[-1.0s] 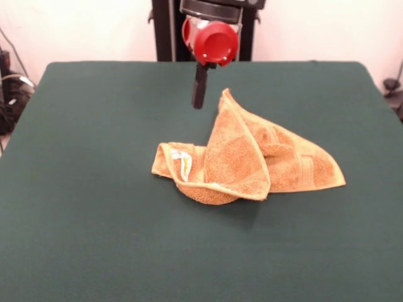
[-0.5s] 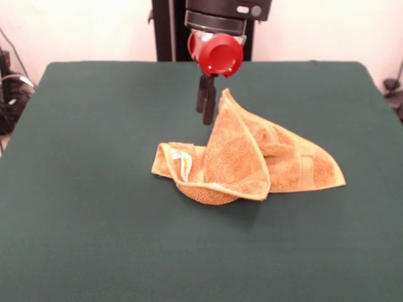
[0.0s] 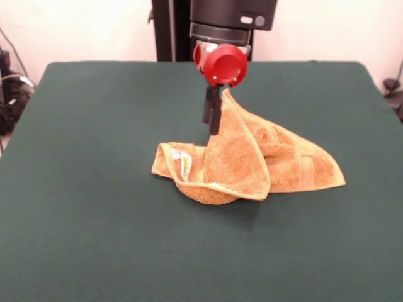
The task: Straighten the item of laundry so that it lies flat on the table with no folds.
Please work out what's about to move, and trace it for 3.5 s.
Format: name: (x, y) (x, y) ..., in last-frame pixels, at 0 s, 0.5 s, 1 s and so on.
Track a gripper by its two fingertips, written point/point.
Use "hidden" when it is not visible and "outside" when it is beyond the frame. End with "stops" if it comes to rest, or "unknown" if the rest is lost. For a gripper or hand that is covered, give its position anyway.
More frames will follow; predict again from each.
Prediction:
gripper: (216, 136)/(211, 127) (238, 150)/(232, 142) (258, 170)/(251, 161) (258, 178)/(250, 168) (257, 181)/(249, 172) (256, 203)/(247, 193) (251, 205)/(246, 194) (242, 208)/(242, 208)

